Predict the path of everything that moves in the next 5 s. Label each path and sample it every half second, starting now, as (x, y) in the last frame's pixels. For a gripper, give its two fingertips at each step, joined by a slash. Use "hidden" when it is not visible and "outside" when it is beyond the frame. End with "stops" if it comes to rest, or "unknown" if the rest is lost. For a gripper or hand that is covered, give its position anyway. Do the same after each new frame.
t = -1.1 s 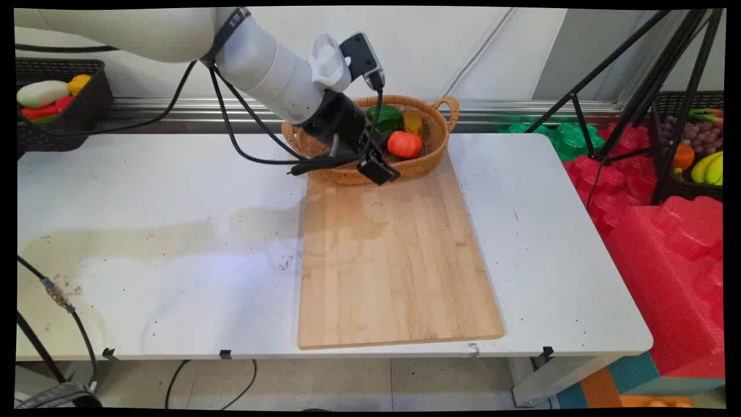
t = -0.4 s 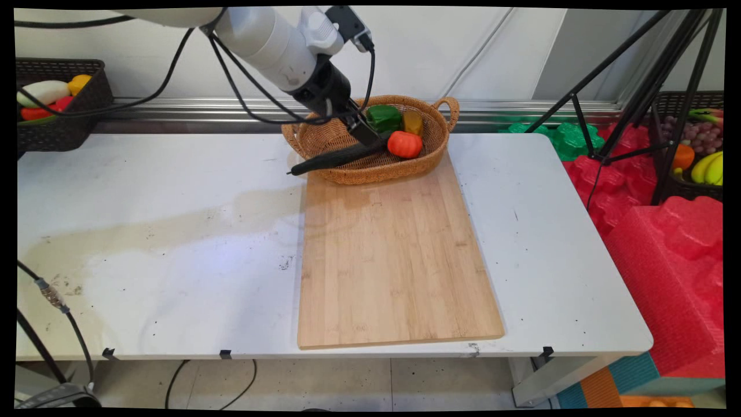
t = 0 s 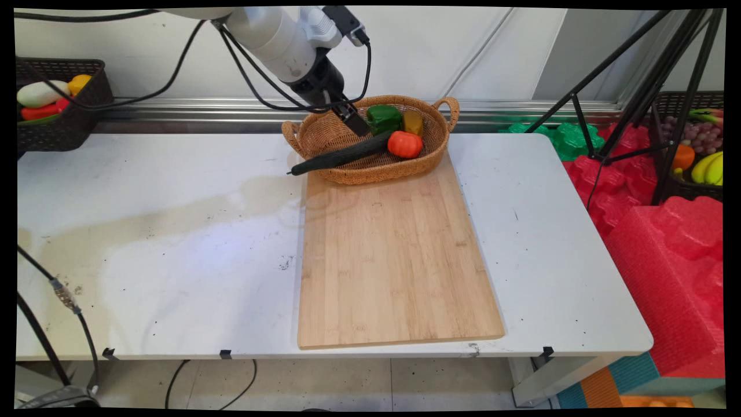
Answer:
dark green cucumber: (344, 154) (344, 154) (344, 154) (344, 154) (340, 151) (335, 141) (351, 155) (367, 168) (379, 183) (383, 200) (385, 212)
robot gripper: (360, 137)/(369, 130) (367, 148)/(373, 137) (370, 156)/(374, 144) (365, 159)/(363, 142) (359, 156)/(357, 141) (357, 145)/(355, 130) (372, 161)/(370, 145) (388, 178)/(386, 161) (398, 195)/(397, 177) (398, 214)/(399, 195) (398, 226)/(400, 208)

